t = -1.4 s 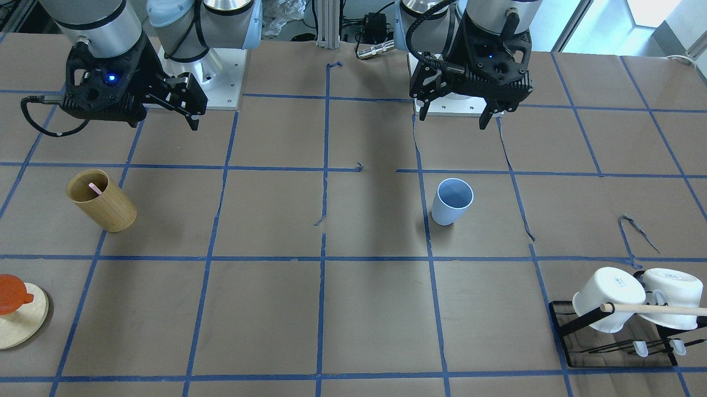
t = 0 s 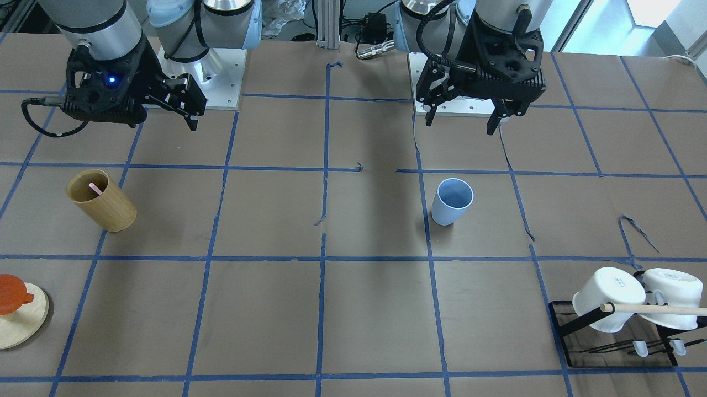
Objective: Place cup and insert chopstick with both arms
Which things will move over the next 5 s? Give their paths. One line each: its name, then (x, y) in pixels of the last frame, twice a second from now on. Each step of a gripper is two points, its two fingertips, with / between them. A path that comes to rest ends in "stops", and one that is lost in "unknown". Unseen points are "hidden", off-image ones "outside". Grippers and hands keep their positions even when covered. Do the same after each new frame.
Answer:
light blue cup: (452, 202) (452, 202) (452, 202) (452, 202) (452, 202) (451, 202) (449, 206) (438, 212) (378, 232) (335, 244) (321, 247)
robot's left gripper: (486, 131)/(431, 124) (489, 140)/(433, 133) (485, 145)/(431, 140) (471, 155)/(424, 150) (467, 188)/(426, 185) (457, 198)/(423, 197) (445, 204)/(442, 204) (425, 211)/(423, 211) (358, 232)/(356, 233) (321, 244)/(319, 245) (327, 241)/(302, 247)
robot's right gripper: (193, 126)/(138, 123) (192, 126)/(137, 123) (192, 128)/(138, 125) (170, 137)/(112, 139) (135, 162)/(80, 175) (125, 186)/(74, 201) (122, 187)/(77, 201) (113, 191)/(87, 199) (106, 192)/(88, 198) (98, 193)/(84, 198) (91, 191)/(84, 193)

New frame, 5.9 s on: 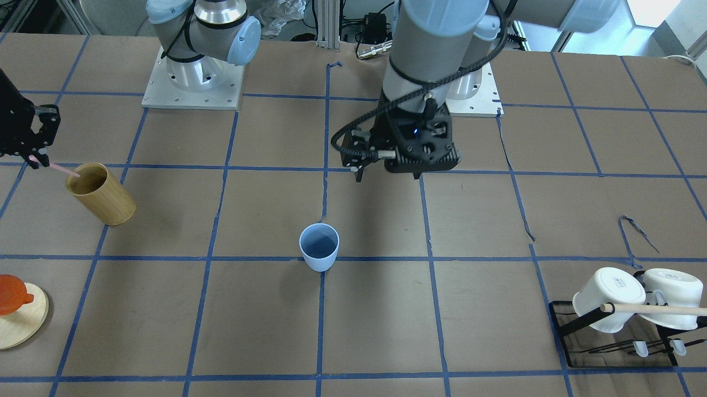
pink chopstick: (64, 170) (62, 169) (133, 181) (217, 195) (300, 210) (313, 214) (326, 219) (319, 218) stops
robot's left gripper: (413, 175)/(360, 179) (480, 126)/(426, 124) (497, 111)/(443, 109) (491, 118)/(437, 114) stops
robot's right gripper: (46, 164)/(40, 165) (39, 157)/(33, 159) (126, 171)/(120, 174) (263, 186)/(258, 188) (303, 195)/(298, 198) (321, 195)/(317, 198) (331, 190)/(316, 200) (338, 179)/(293, 204) (324, 161)/(274, 181) (267, 138)/(214, 146) (208, 127)/(155, 125)

